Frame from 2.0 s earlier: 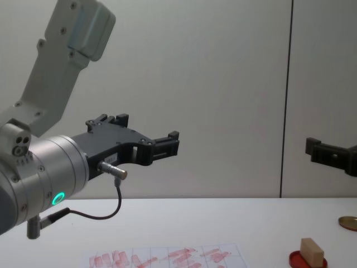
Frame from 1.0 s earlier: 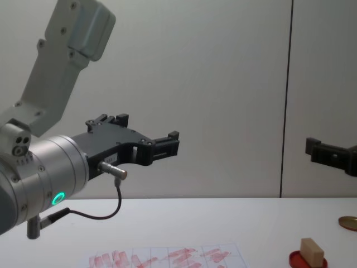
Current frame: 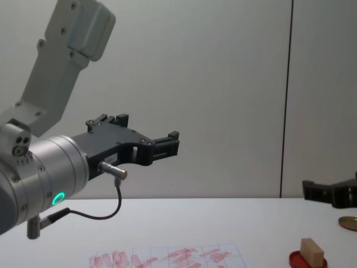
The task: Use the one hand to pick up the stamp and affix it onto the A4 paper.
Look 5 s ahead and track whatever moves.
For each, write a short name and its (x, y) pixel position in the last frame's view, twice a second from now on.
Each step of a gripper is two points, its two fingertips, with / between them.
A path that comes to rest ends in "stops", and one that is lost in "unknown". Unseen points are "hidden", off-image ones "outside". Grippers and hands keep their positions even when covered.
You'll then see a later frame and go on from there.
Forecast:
tan rectangular stamp: (312, 253) (312, 253) (312, 253) (312, 253) (312, 253) (314, 253) (318, 254) (321, 254) (324, 255) (317, 218) (299, 201)
round red ink pad: (308, 261) (308, 261) (308, 261) (308, 261) (308, 261) (311, 261) (316, 261) (319, 261) stops
right gripper: (307, 188)/(356, 180) (307, 208)/(356, 199) (306, 226)/(355, 217) (297, 236)/(345, 229) (292, 243)/(338, 238) (296, 248)/(333, 243) (304, 251)/(325, 248) (309, 252)/(324, 250) (311, 252)/(326, 250) (307, 213)/(320, 211) (288, 197)/(302, 195)

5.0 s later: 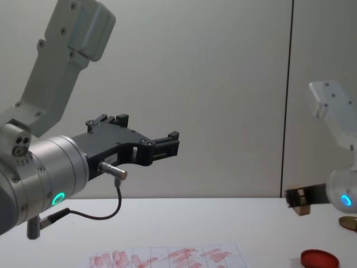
tan rectangular stamp: (299, 201) (268, 234) (252, 265) (240, 267) hidden hidden hidden hidden (255, 241) (279, 224) (303, 208)
gridded paper with red marks: (166, 261) (166, 261) (166, 261) (166, 261) (163, 262) (167, 263) (170, 261) (170, 256) (171, 254) (172, 256) (173, 257)
right gripper: (288, 197)/(302, 195) (257, 232)/(271, 228) (242, 267)/(256, 265) outside outside outside outside outside (245, 246)/(259, 243) (268, 229)/(282, 225) (291, 212)/(305, 208)

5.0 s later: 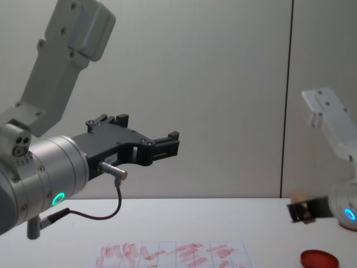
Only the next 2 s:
tan rectangular stamp: (303, 208) (321, 227) (322, 238) (325, 247) (326, 250)
right gripper: (291, 212)/(305, 208) (309, 231)/(324, 227) (310, 241)/(324, 237) (303, 245)/(336, 236) (297, 228)/(341, 219)

